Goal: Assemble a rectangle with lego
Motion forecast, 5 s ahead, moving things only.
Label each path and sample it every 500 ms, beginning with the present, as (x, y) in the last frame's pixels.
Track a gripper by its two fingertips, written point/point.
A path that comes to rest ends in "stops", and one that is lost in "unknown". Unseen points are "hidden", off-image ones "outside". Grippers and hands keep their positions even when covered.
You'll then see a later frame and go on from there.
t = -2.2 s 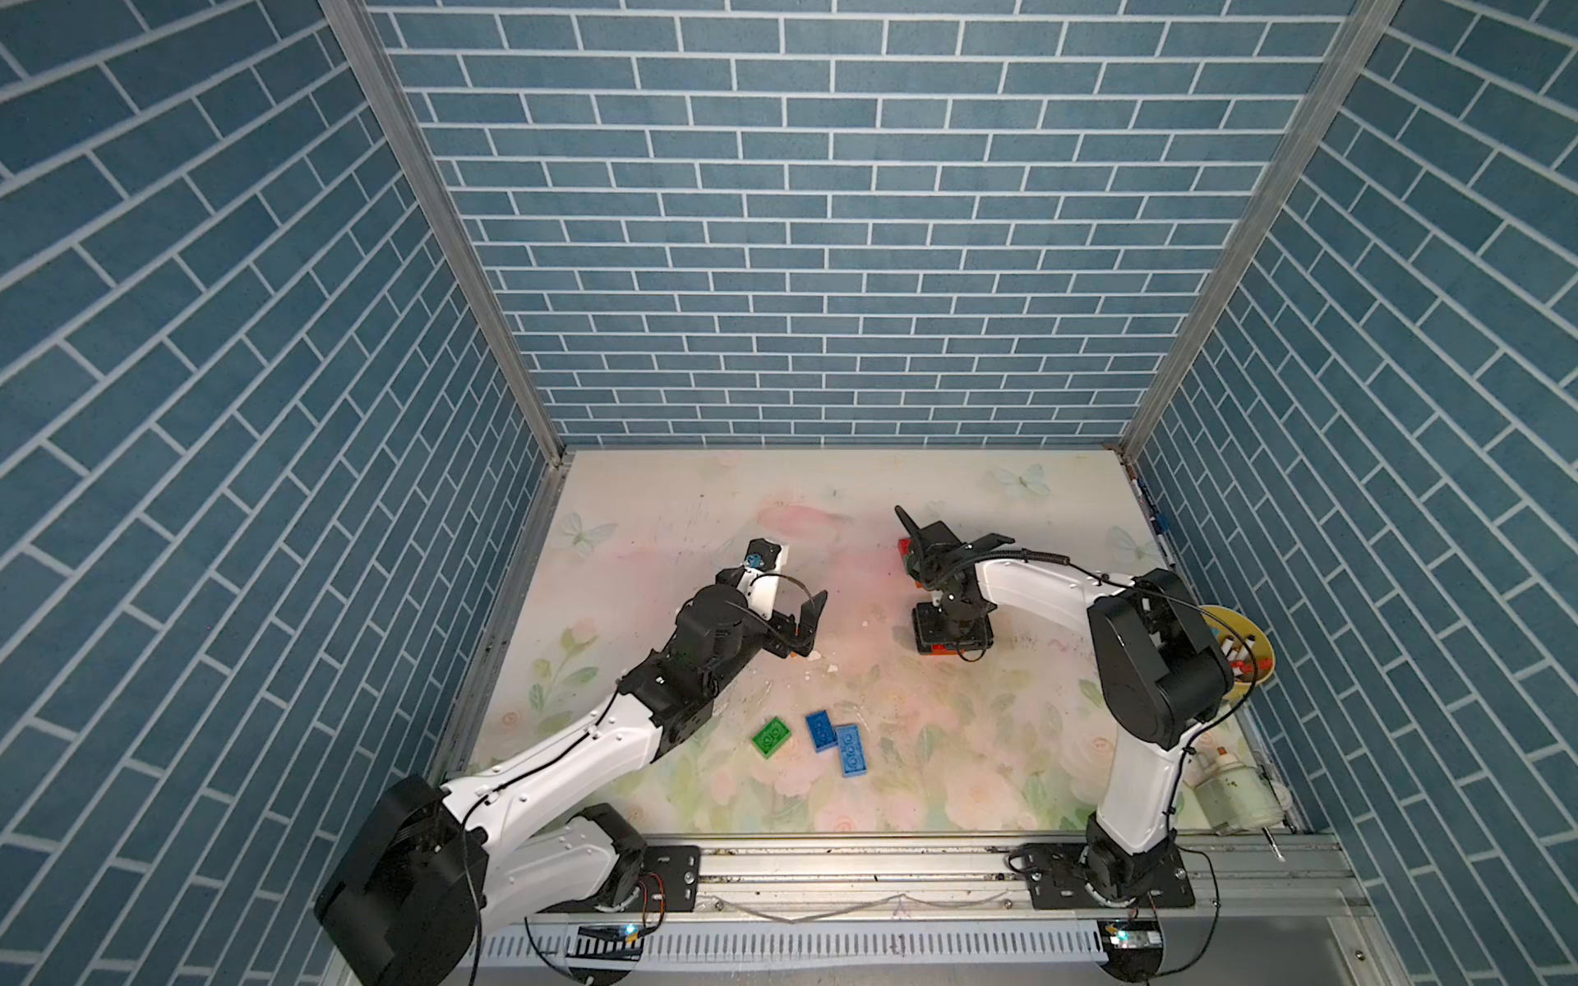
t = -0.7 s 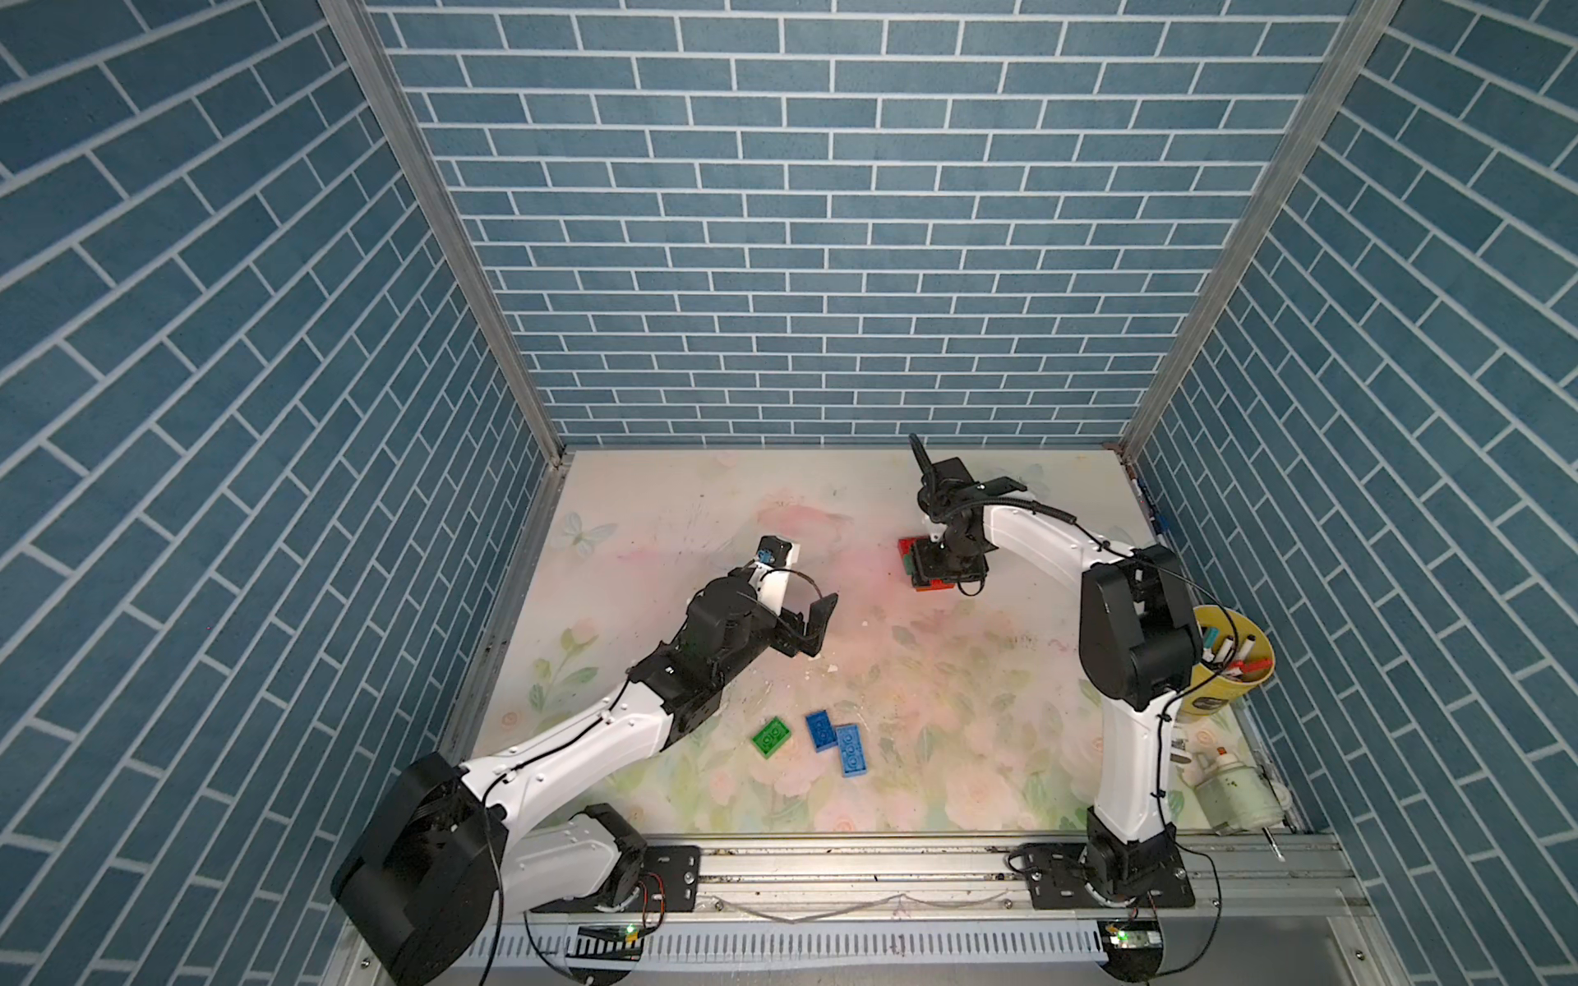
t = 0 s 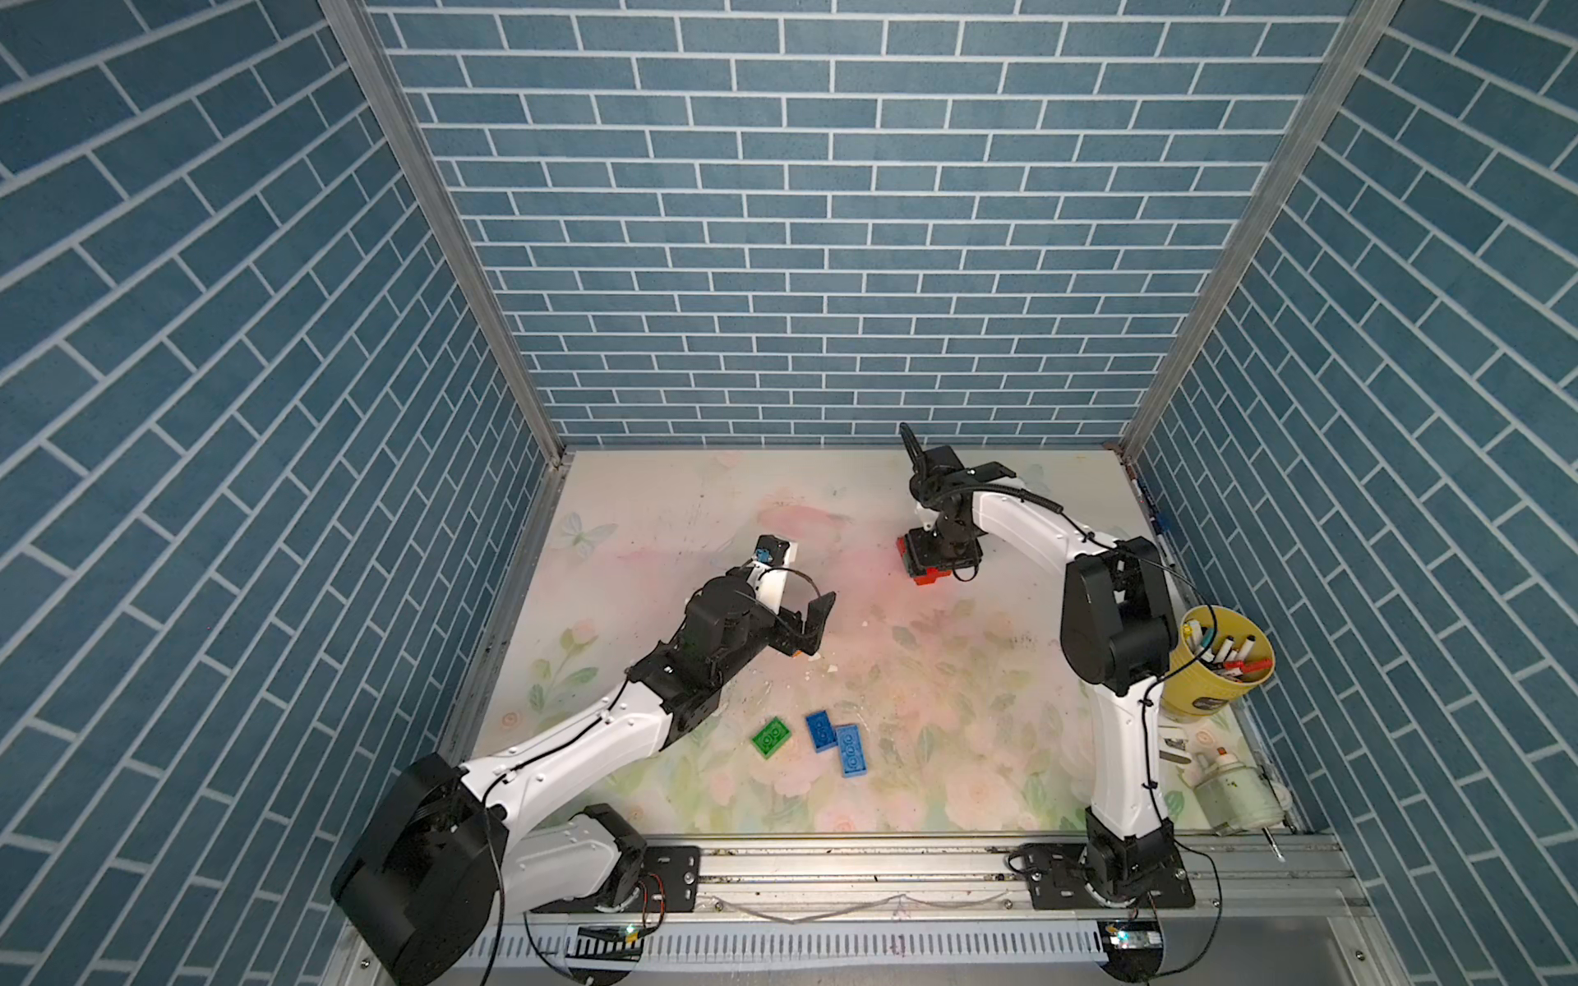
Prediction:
red lego brick: (925, 574) (925, 574) (925, 574) (925, 574) (925, 574) (925, 569) (925, 567) (925, 567) (925, 567) (930, 593) (935, 615)
joined red and green lego bricks: (912, 552) (912, 552) (912, 552) (912, 552) (912, 552) (909, 546) (907, 545) (908, 545) (909, 545) (917, 567) (925, 586)
robot's right gripper: (912, 573)/(945, 567) (912, 566)/(946, 560) (918, 576)/(952, 570) (911, 584)/(944, 577) (908, 578)/(940, 570) (905, 571)/(937, 564) (908, 573)/(939, 567) (908, 573)/(940, 566) (908, 574)/(940, 566) (907, 590)/(941, 587) (918, 634)/(956, 629)

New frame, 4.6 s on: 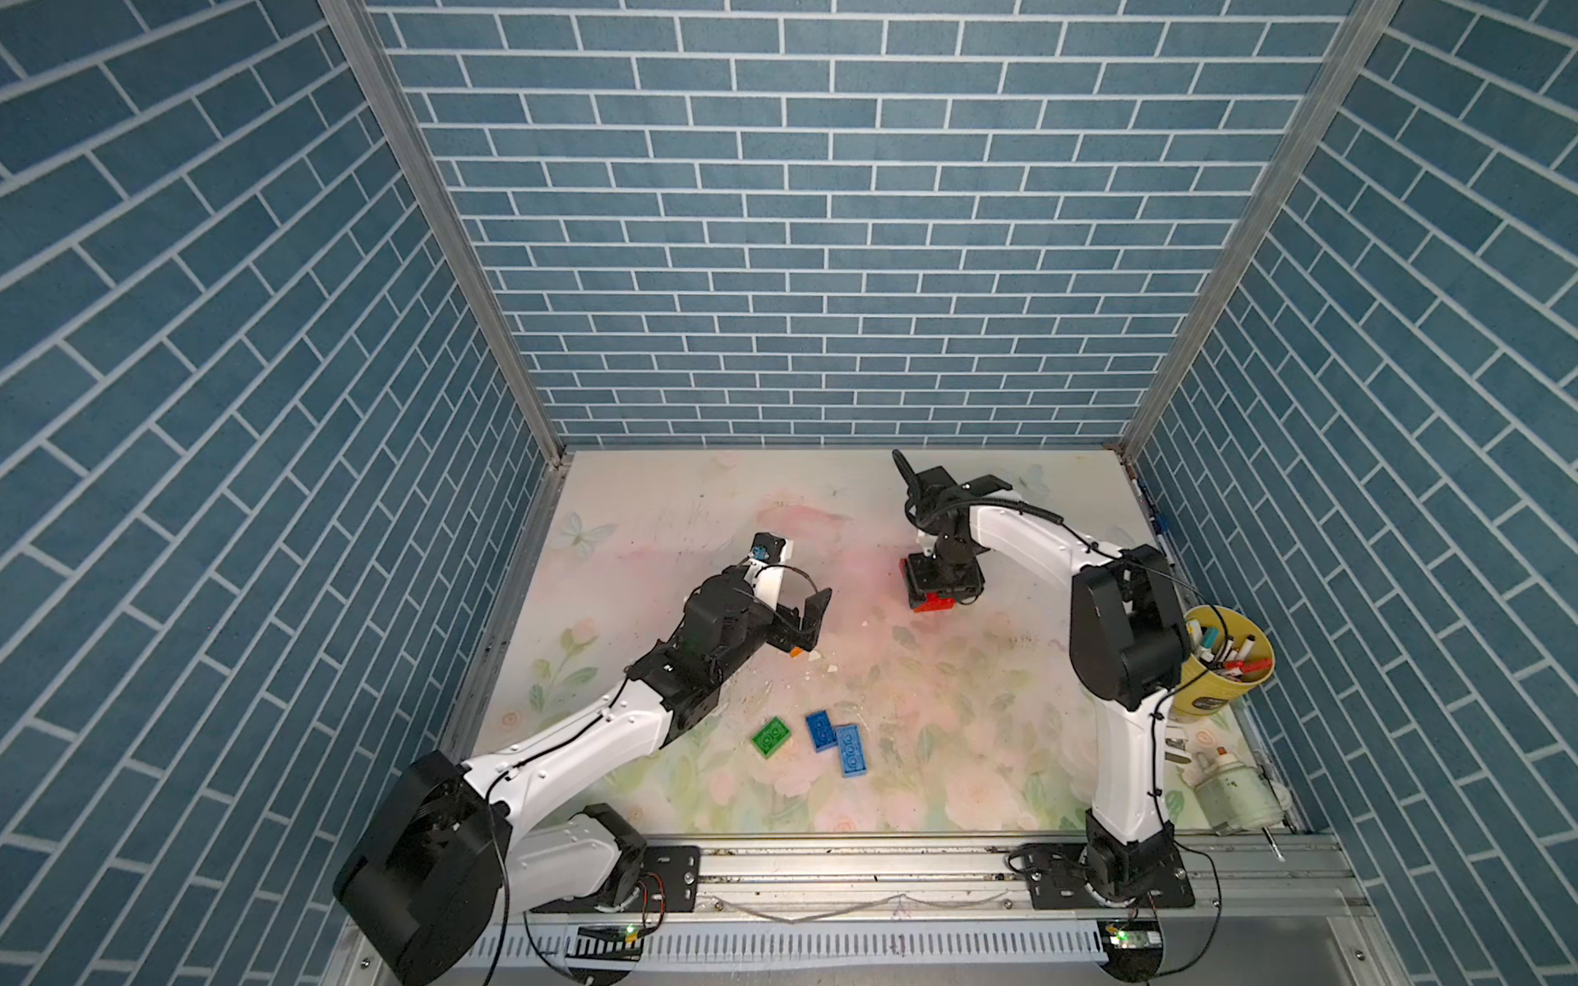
long light blue lego brick: (851, 749) (851, 749) (851, 749) (851, 749) (851, 749) (851, 749) hidden hidden (897, 614) (890, 587) (882, 592)
robot's left gripper: (772, 568)/(829, 593) (771, 568)/(828, 592) (762, 565)/(821, 587) (731, 576)/(793, 577) (730, 652)/(781, 637) (694, 644)/(750, 624) (684, 647)/(742, 627) (686, 631)/(747, 617) (766, 556)/(825, 598) (828, 552)/(867, 618) (868, 566)/(894, 632)
robot's right gripper: (912, 605)/(948, 601) (920, 637)/(957, 633) (913, 634)/(962, 631) (924, 578)/(975, 576) (924, 611)/(959, 604) (857, 736)/(890, 712) (838, 769)/(871, 746) (860, 719)/(876, 711) (905, 604)/(918, 604) (885, 589)/(890, 593) (882, 594)/(886, 597)

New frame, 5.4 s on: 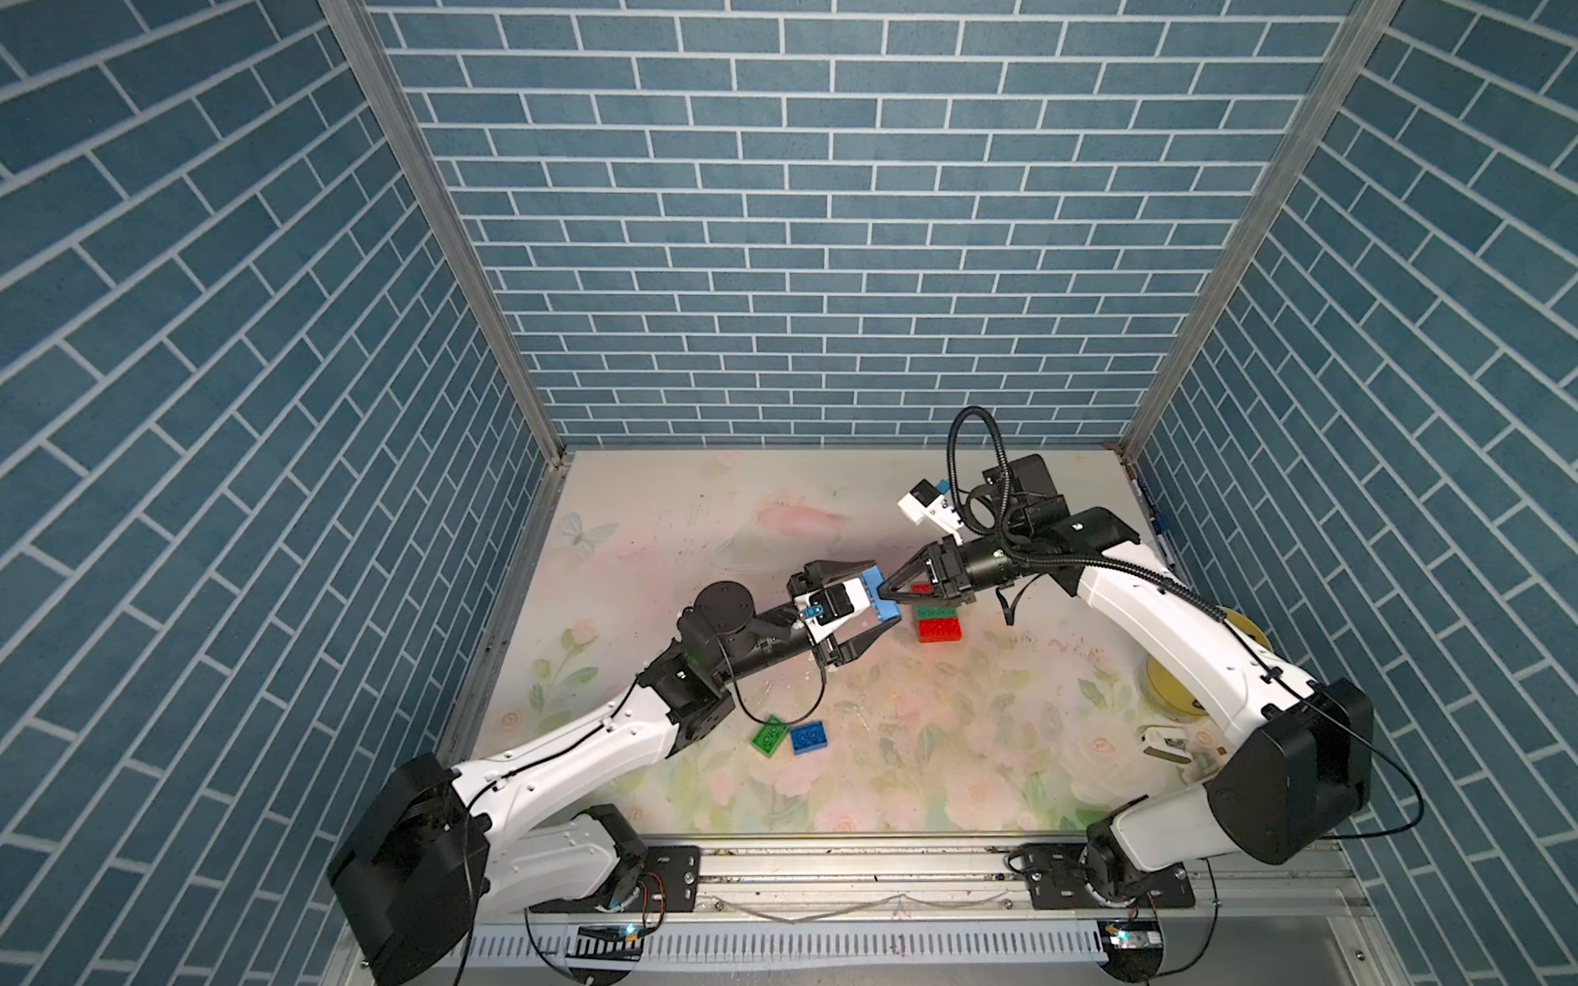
long light blue lego brick: (880, 592) (880, 592) (880, 592) hidden hidden hidden hidden (846, 629) stops
robot's left gripper: (875, 565)/(898, 618) (877, 567)/(898, 614) (864, 570)/(888, 617) (852, 587)/(869, 629) (844, 602)/(853, 641) (848, 606)/(856, 646) (851, 606)/(863, 654) (783, 490)/(841, 531) (626, 579)/(691, 559) (589, 612)/(653, 579) (581, 620)/(645, 586)
robot's right gripper: (880, 594)/(884, 597) (880, 594)/(884, 597) (891, 572)/(904, 577) (1019, 555)/(1051, 566) (1031, 574)/(1065, 585) (1027, 573)/(1066, 585) (1019, 574)/(1067, 588) (952, 588)/(994, 584) (822, 629)/(848, 607) (786, 642)/(810, 620) (784, 644)/(801, 631)

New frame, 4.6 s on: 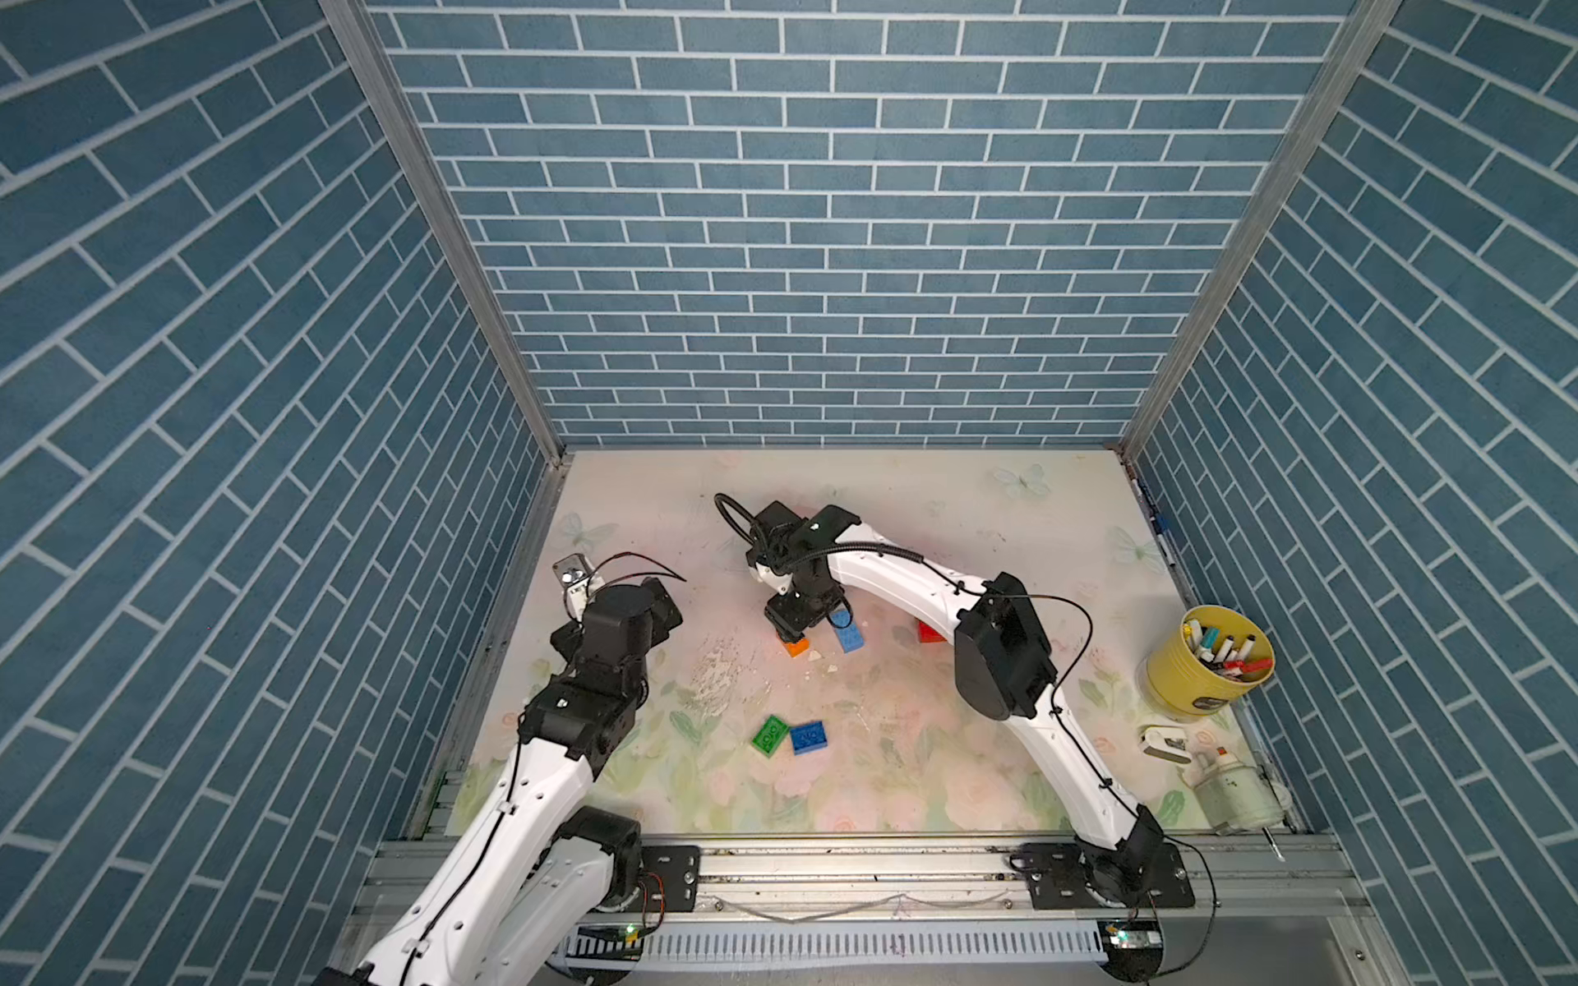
robot's left gripper: (586, 616)/(650, 583) (581, 621)/(645, 586) (574, 627)/(637, 589) (569, 632)/(629, 590) (581, 626)/(642, 590) (630, 604)/(692, 587) (620, 618)/(679, 590) (619, 620)/(677, 591) (670, 586)/(732, 582) (706, 575)/(767, 587) (707, 578)/(767, 591)
robot's right gripper: (782, 641)/(806, 618) (786, 642)/(799, 632) (820, 646)/(838, 648) (804, 640)/(819, 649) (790, 633)/(841, 642) (815, 664)/(843, 634) (792, 662)/(812, 626) (791, 647)/(803, 625) (819, 585)/(842, 570) (847, 597)/(871, 586) (842, 608)/(866, 597)

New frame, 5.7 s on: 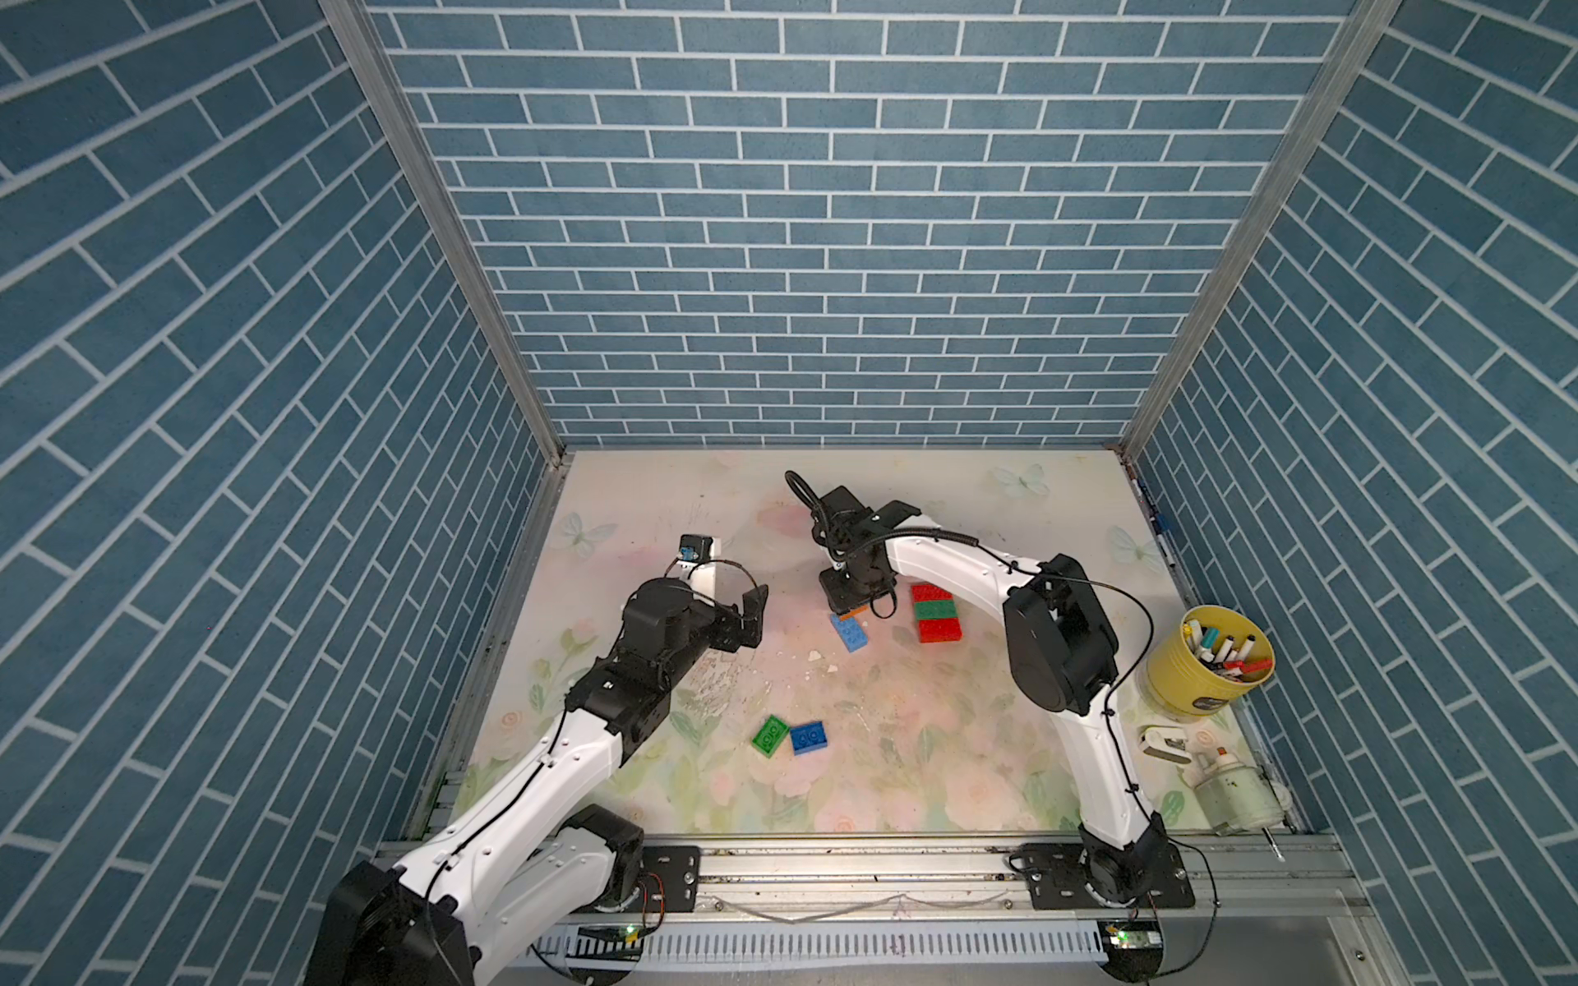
robot's right gripper: (831, 607)/(855, 596) (824, 610)/(847, 598) (828, 609)/(851, 596) (826, 608)/(849, 596) (828, 608)/(852, 597) (831, 605)/(855, 595) (820, 578)/(844, 569) (816, 590)/(852, 577) (824, 591)/(847, 582) (840, 584)/(865, 575) (841, 612)/(865, 602)

